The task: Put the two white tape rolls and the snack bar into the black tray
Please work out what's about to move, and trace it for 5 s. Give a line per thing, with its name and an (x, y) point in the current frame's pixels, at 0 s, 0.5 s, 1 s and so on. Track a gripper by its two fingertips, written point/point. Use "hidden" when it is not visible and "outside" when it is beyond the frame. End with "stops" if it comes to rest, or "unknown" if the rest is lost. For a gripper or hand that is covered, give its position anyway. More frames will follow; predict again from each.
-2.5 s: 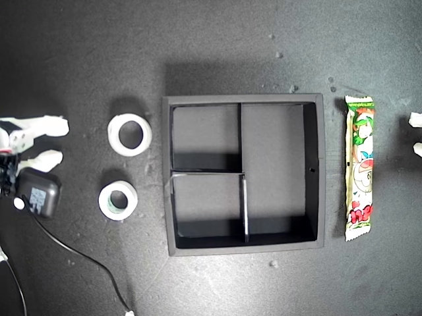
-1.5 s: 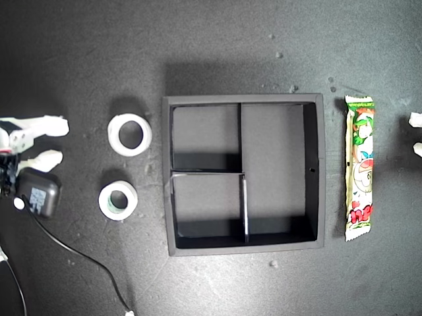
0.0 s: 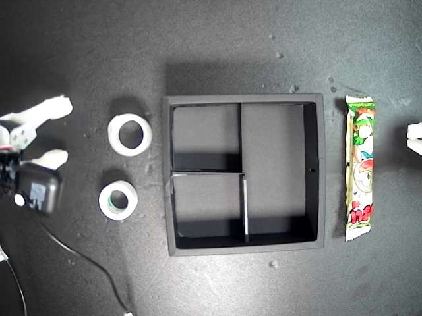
white tape roll: (129, 135) (129, 135) (129, 135) (129, 135) (129, 134) (129, 131) (129, 127) (135, 126) (163, 132) (191, 138) (198, 142)
colourful wrapped snack bar: (359, 168) (359, 168) (359, 168) (359, 168) (359, 168) (360, 168) (360, 168) (358, 171) (346, 189) (333, 206) (301, 215)
robot's left gripper: (66, 151)/(70, 120) (66, 137)/(66, 132) (87, 126)/(87, 126) (102, 153)/(109, 142) (108, 158)/(118, 147) (118, 151)/(128, 140) (123, 137)/(125, 135) (122, 141)/(124, 140) (166, 157)/(168, 156) (179, 156)/(180, 154) (179, 159)/(180, 158)
robot's right gripper: (411, 142)/(411, 141) (417, 133)/(417, 133) (395, 119)/(395, 119) (413, 128)/outside (369, 154)/(357, 132) (383, 209)/(362, 195) (387, 195)/(367, 182) (363, 170)/(357, 165) (381, 169)/(377, 166) (341, 209)/(336, 208) (286, 222)/(281, 222)

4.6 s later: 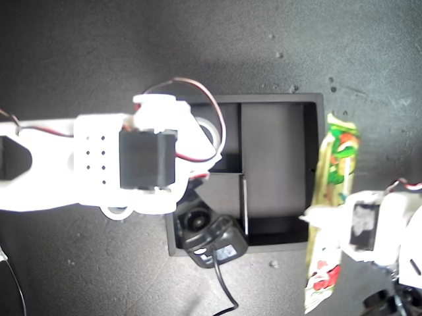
small white tape roll: (118, 200) (118, 200) (118, 200) (118, 200) (118, 200) (120, 200) (120, 200) (121, 202) (161, 207) (200, 212) (202, 215)
colourful wrapped snack bar: (331, 210) (293, 216) (257, 196) (263, 188) (266, 183) stops
robot's left gripper: (179, 156)/(180, 154) (179, 159)/(181, 157) (178, 165)/(196, 152) (75, 233)/(91, 218) (96, 228)/(107, 214) (101, 223)/(113, 209) (106, 225)/(117, 212) (113, 213)/(121, 204) (109, 209)/(110, 207) (189, 225)/(190, 223) (191, 239)/(206, 228)
robot's right gripper: (317, 220)/(312, 219) (286, 224)/(277, 222) (307, 224)/(259, 218) (388, 177)/(386, 173) (393, 195)/(393, 195) (390, 197)/(389, 197) (387, 196)/(387, 195) (388, 195)/(388, 195) (388, 200)/(387, 199) (380, 199)/(380, 199) (380, 198)/(380, 198)

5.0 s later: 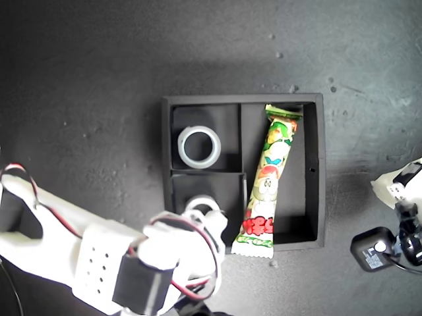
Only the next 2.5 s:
robot's left gripper: (191, 239)/(206, 228) (122, 179)/(123, 177) (57, 137)/(57, 137) (57, 140)/(57, 140) (54, 154)/(55, 154) (54, 155)/(54, 154)
robot's right gripper: (380, 198)/(380, 198) (395, 189)/(395, 188) (406, 153)/(406, 152) (418, 151)/(419, 146) stops

